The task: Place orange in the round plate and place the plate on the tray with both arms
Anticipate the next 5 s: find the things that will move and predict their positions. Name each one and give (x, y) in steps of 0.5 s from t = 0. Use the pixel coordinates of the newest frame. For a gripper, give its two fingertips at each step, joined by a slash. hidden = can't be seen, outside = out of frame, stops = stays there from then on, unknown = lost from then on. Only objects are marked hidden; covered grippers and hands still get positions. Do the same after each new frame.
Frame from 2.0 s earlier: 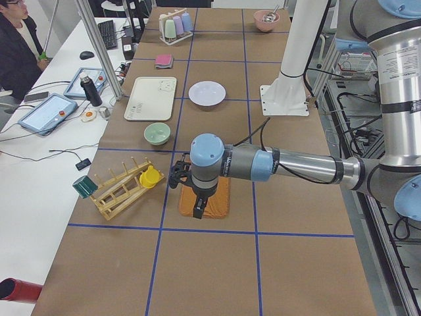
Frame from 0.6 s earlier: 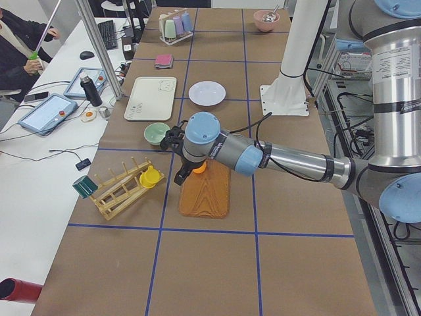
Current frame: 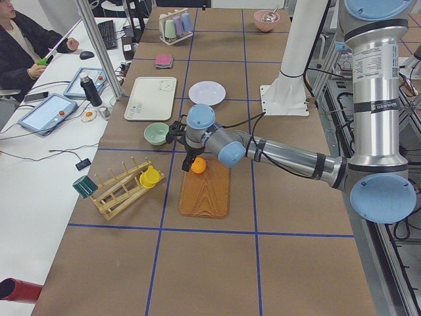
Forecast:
orange: (199, 165) (199, 165) (199, 165) (198, 153) (196, 136) (194, 119) (198, 109) (202, 101) (206, 92) stops
robot's left gripper: (187, 169)/(197, 151) (191, 164)/(198, 150) (190, 170)/(197, 156) (193, 172)/(200, 159) (194, 168)/(200, 157) (189, 133)/(194, 123) (200, 100)/(202, 91) (205, 94)/(207, 86) (205, 97)/(207, 89) (196, 97)/(200, 88) (177, 116)/(186, 105)
robot's right gripper: (204, 11)/(202, 6) (206, 13)/(204, 8) (206, 14)/(205, 8) (206, 14)/(205, 8) (206, 14)/(205, 8) (205, 15)/(204, 10) (202, 21)/(203, 16) (200, 26)/(202, 22) (201, 28)/(203, 26) (200, 28)/(204, 29) (202, 36)/(208, 39)

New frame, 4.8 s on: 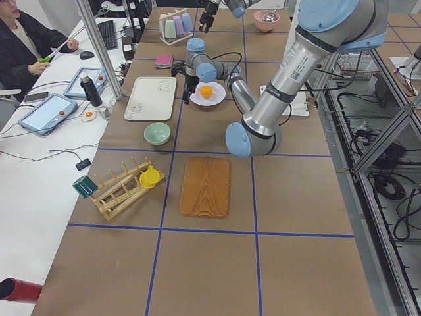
orange: (207, 92) (207, 92) (207, 92) (207, 92) (207, 92) (206, 92) (204, 92) (201, 89) (196, 83) (176, 85) (154, 86)
white round plate: (207, 93) (207, 93) (207, 93) (207, 93) (207, 93) (206, 94) (205, 94) (202, 90) (199, 84) (179, 85) (159, 86)
robot's left gripper: (186, 105)/(193, 95) (168, 129)/(180, 118) (160, 178)/(172, 162) (166, 211)/(173, 188) (173, 220)/(179, 197) (175, 222)/(181, 199) (176, 224)/(182, 200) (182, 225)/(187, 201) (193, 226)/(197, 201) (196, 225)/(200, 200) (196, 224)/(200, 199)
robot's right gripper: (200, 31)/(205, 33) (205, 42)/(211, 46) (215, 51)/(221, 55) (223, 68)/(229, 72) (222, 83)/(229, 87) (219, 87)/(225, 90) (214, 90)/(219, 92) (214, 89)/(216, 90) (211, 80)/(212, 81) (191, 73)/(192, 74) (163, 80)/(164, 81)

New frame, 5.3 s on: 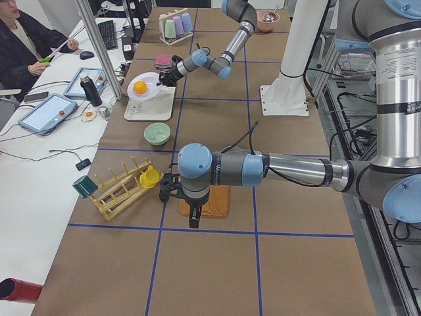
orange: (140, 88) (147, 92) (153, 96) stops
white round plate: (145, 87) (147, 90) (149, 94) stops
robot's left gripper: (196, 223)/(199, 199) (195, 222)/(198, 198) (197, 223)/(200, 199) (204, 228)/(206, 203) (208, 236)/(210, 212) (210, 237)/(212, 212) stops
robot's right gripper: (157, 85)/(159, 86) (163, 87)/(171, 92) (167, 74)/(177, 75) (169, 43)/(176, 39) (181, 19)/(182, 14) (199, 7)/(198, 1) (210, 3)/outside stops

